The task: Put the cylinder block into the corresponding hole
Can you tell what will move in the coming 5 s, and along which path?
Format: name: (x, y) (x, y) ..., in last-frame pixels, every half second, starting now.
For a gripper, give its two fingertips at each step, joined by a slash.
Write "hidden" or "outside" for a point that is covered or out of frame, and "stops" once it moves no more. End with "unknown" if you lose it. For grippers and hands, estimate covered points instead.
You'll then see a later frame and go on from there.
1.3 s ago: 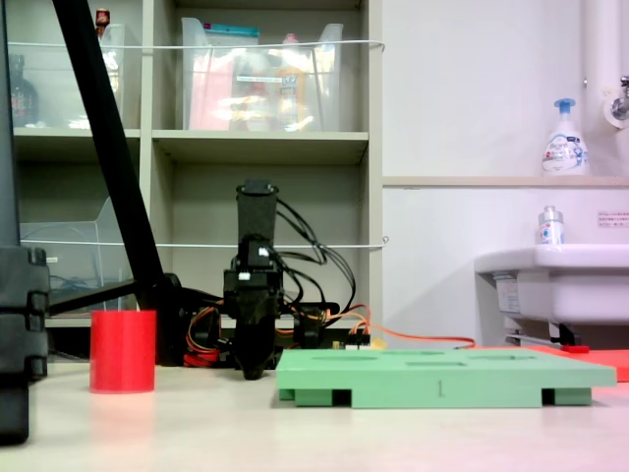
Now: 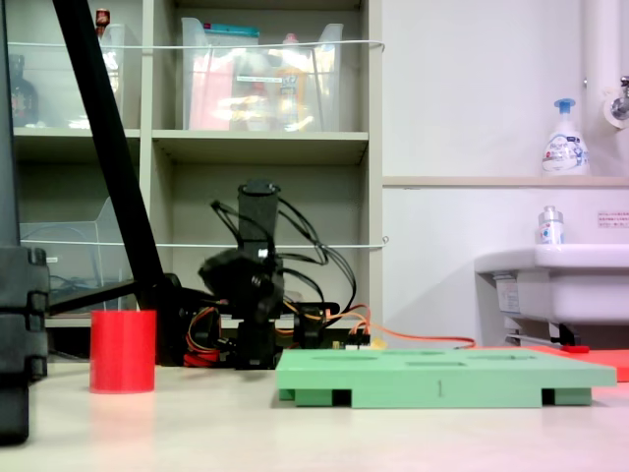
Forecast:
red cylinder block: (123, 351) (123, 351) (123, 351) (121, 351) (119, 350) (140, 334) (205, 314) (271, 293) (317, 301) (341, 329) (345, 348)
black robot gripper: (261, 319)/(255, 315) (225, 291)/(177, 292) (180, 309)/(115, 308) (151, 328)/(94, 325) (135, 339)/(90, 335) (156, 325)/(105, 323) (231, 305)/(170, 304) (305, 286)/(235, 284) (356, 294)/(283, 292) (380, 321)/(306, 320) (382, 338)/(282, 335)

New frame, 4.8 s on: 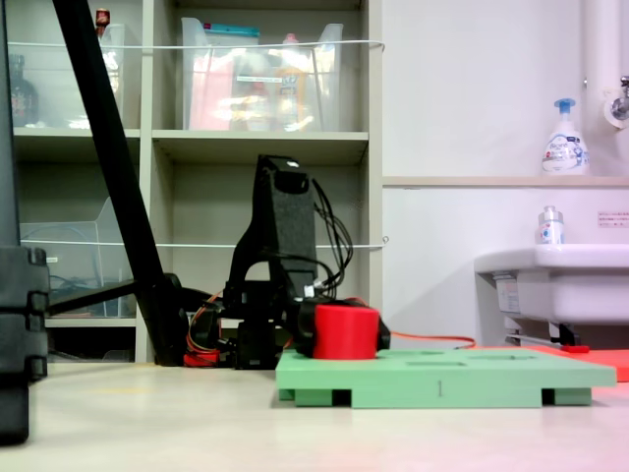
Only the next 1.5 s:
black robot gripper: (384, 338)/(311, 337) (360, 290)/(289, 286) (294, 282)/(288, 277) (241, 379)/(240, 374)

